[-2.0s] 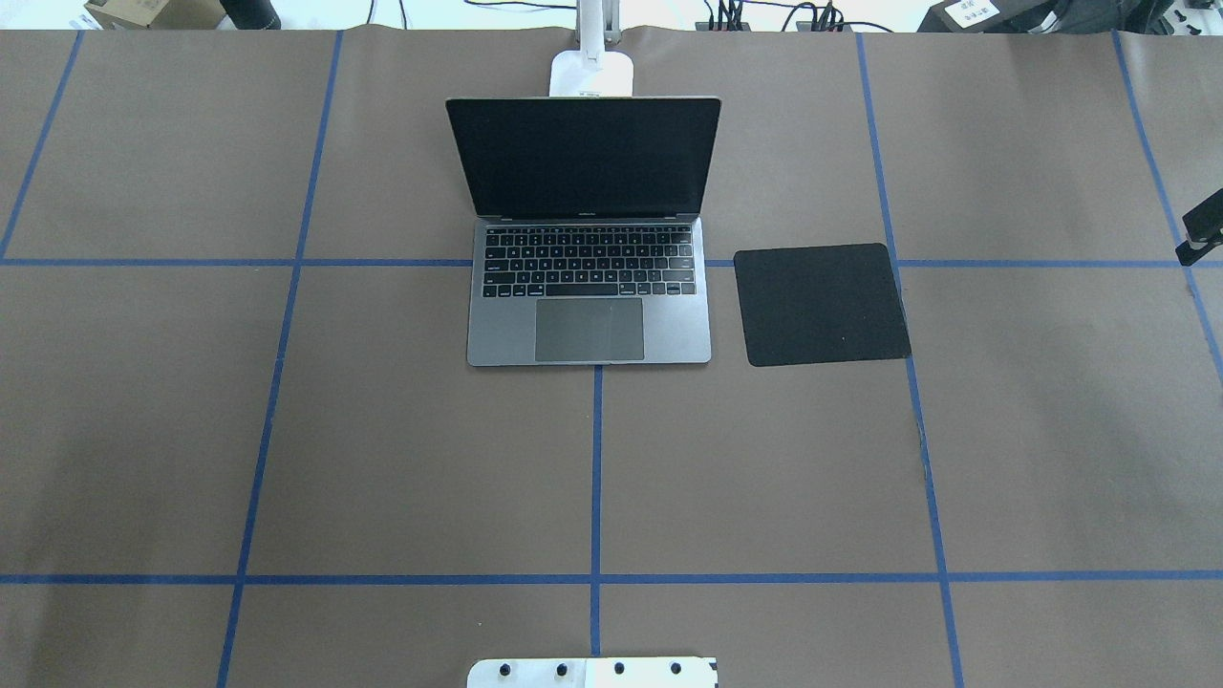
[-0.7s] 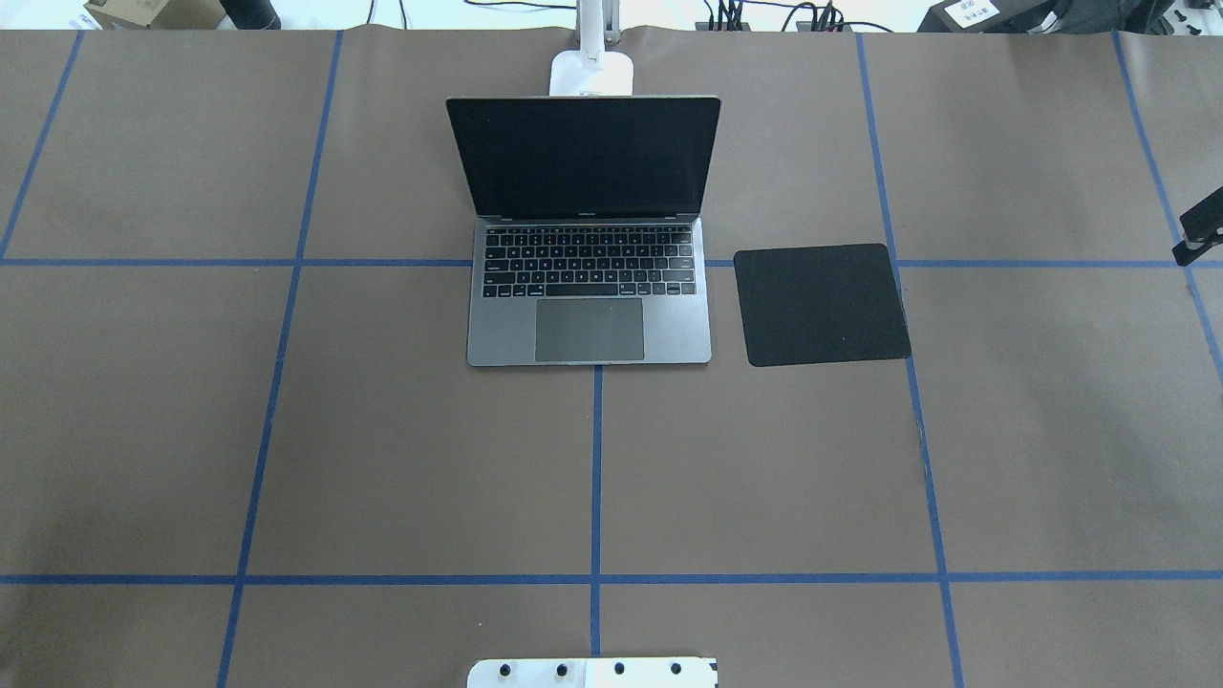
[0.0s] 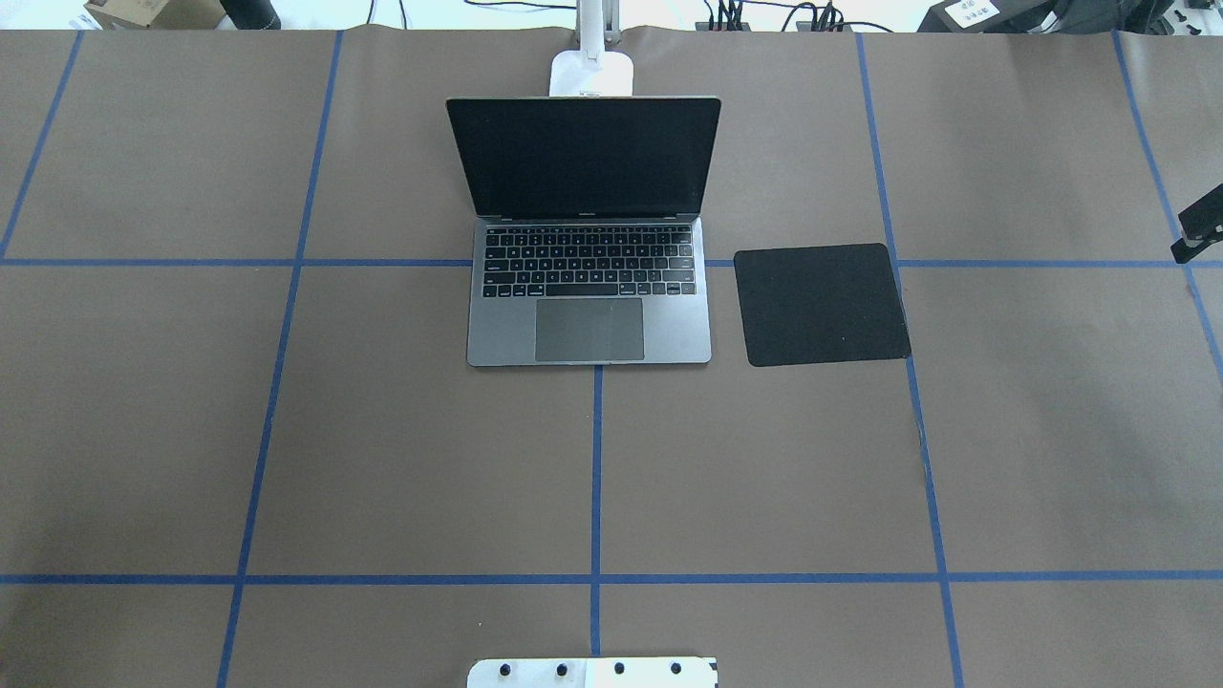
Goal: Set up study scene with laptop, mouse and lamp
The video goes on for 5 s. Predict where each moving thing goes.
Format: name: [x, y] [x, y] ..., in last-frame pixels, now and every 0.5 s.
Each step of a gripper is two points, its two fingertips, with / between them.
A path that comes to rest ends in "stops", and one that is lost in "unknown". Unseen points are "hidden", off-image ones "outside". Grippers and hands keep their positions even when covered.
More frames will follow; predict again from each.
white computer mouse: hidden hidden [2, 684] [69, 666] [167, 634] [275, 574] [416, 499] [573, 425] [687, 361] [741, 330] [766, 309]
robot's left gripper: outside outside outside outside/[66, 684] [148, 635]/[192, 630] [275, 559]/[319, 554] [408, 490]/[455, 487] [550, 421]/[598, 419] [661, 360]/[708, 360] [719, 320]/[766, 324] [746, 297]/[790, 304]
robot's right gripper: [1179, 256]/outside [1177, 253]/outside [1175, 252]/outside [1174, 255]/outside [1174, 260]/outside [1169, 262]/outside [1167, 262]/outside [1167, 264]/outside [1163, 267]/outside [1158, 270]/outside [1154, 272]/outside

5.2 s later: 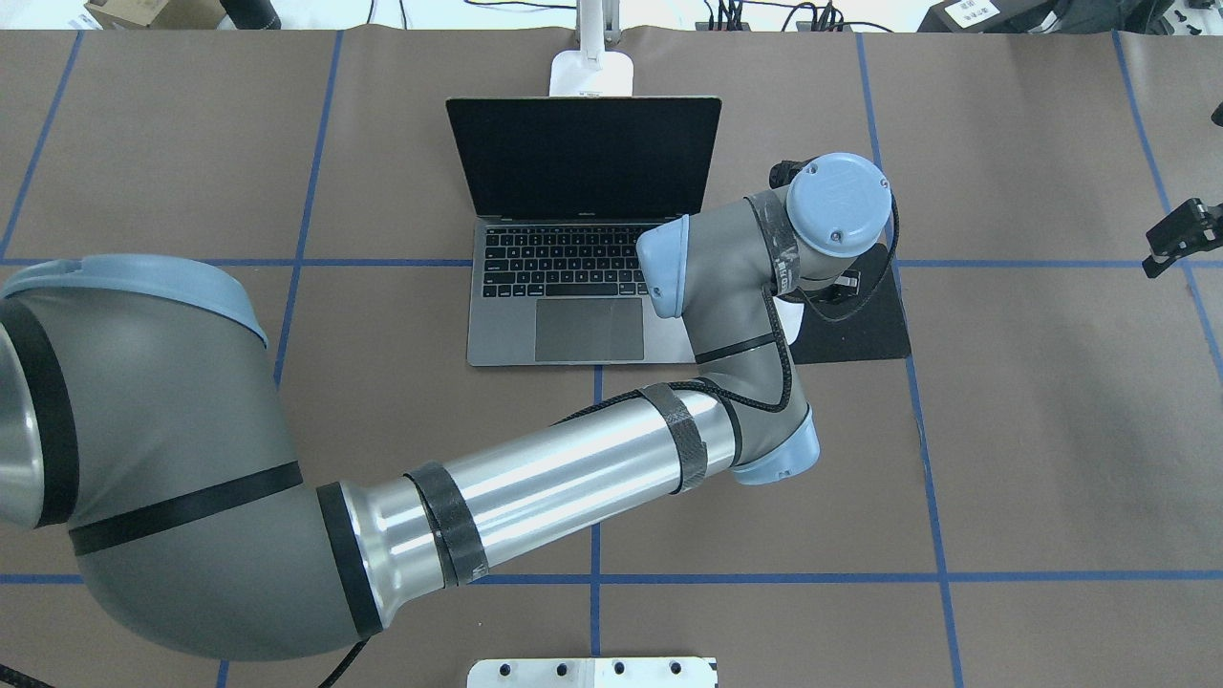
robot's left gripper: [752, 293]/[796, 300] [757, 293]/[801, 296] [754, 292]/[798, 291] [742, 290]/[799, 289] [754, 281]/[825, 279] [736, 242]/[811, 244] [569, 207]/[641, 216] [302, 173]/[367, 191] [34, 159]/[96, 185] outside outside
robot's right gripper: [1152, 271]/outside [1152, 273]/outside [1152, 274]/outside [1152, 275]/outside [1148, 273]/outside [1145, 269]/[1221, 269] [1140, 261]/[1215, 260] [1131, 244]/[1207, 243] [1141, 244]/[1220, 240] [1161, 264]/outside [1179, 278]/outside

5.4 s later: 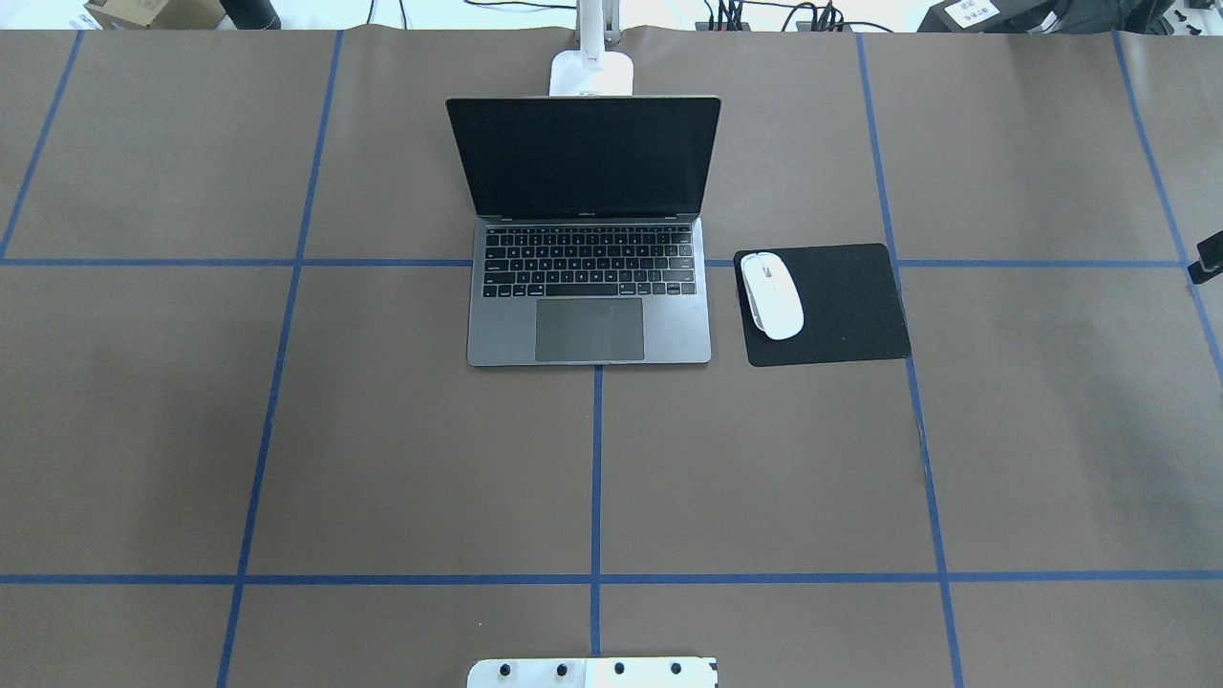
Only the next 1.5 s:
robot's right gripper: [1196, 276]/outside [1216, 264]/outside outside outside

